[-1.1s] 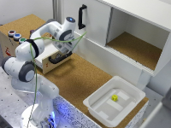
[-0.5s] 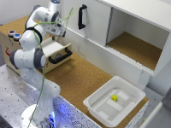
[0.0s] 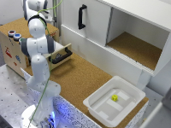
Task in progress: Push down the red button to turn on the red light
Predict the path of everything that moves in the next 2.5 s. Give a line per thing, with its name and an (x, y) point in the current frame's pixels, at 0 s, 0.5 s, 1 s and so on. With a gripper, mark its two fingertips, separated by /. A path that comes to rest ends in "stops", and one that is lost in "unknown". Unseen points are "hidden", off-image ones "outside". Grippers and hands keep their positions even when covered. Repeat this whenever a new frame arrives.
gripper: (43, 26)/(33, 25) (26, 22)/(16, 23) (17, 22)/(7, 24) (13, 24)/(5, 25) (10, 25)/(8, 25) (10, 26)/(10, 27)

